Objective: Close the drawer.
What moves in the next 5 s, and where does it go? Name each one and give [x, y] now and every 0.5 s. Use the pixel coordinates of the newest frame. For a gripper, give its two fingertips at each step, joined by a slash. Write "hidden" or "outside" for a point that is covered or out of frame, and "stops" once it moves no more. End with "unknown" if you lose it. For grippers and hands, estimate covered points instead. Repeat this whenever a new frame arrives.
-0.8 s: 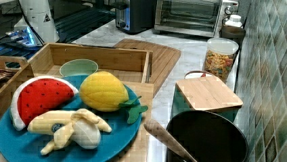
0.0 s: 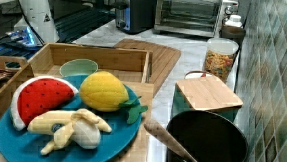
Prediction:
wooden drawer: [90, 68] [90, 68] [90, 68] [90, 68] [90, 68] [89, 70] [88, 72] [87, 74] [84, 79] [79, 91] [73, 103]
light green bowl: [79, 70] [79, 70] [79, 70] [79, 70] [79, 70] [78, 71] [77, 73] [75, 75] [74, 77] hidden hidden
robot gripper: outside outside outside outside [120, 44]/[121, 43] [118, 47]/[119, 45] [114, 51]/[115, 50] [110, 56]/[112, 54] [106, 62]/[108, 60] [100, 71]/[102, 69] [95, 80]/[97, 78]

